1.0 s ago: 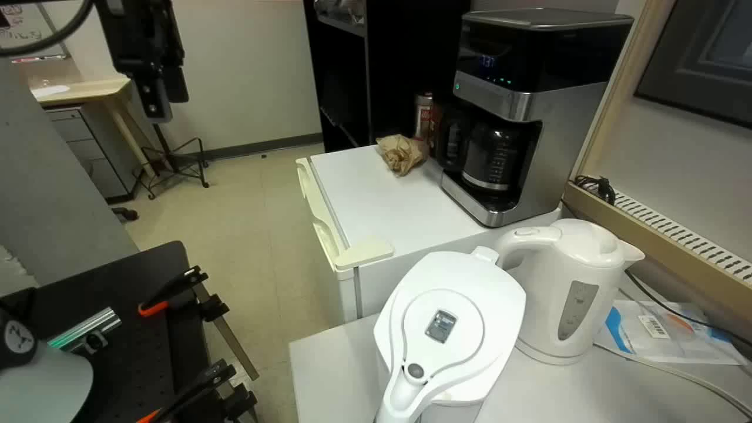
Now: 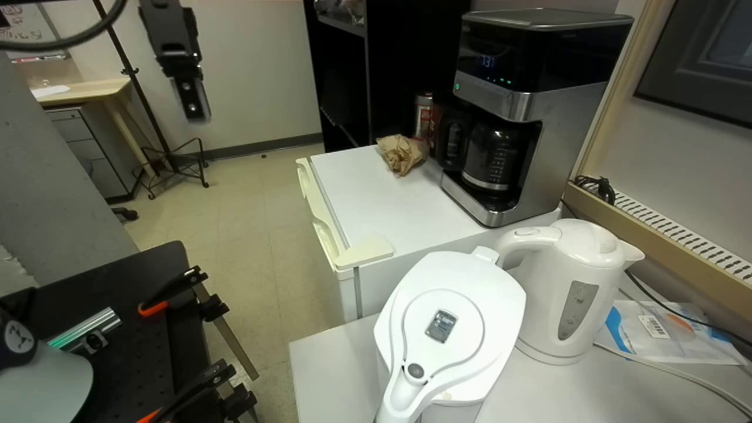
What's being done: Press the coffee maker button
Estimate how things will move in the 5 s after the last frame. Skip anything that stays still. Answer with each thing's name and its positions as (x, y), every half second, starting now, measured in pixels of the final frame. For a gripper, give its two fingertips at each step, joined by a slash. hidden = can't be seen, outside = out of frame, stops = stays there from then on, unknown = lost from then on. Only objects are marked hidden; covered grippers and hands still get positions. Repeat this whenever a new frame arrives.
gripper: (200, 124)/(205, 120) (318, 117)/(297, 130) (395, 92)/(393, 94) (453, 83)/(452, 84) (478, 86)/(477, 87) (488, 90)/(487, 91) (494, 97)/(493, 98) (499, 99)/(498, 100) (496, 100)/(495, 101) (469, 79)/(468, 80) (428, 76)/(427, 77)

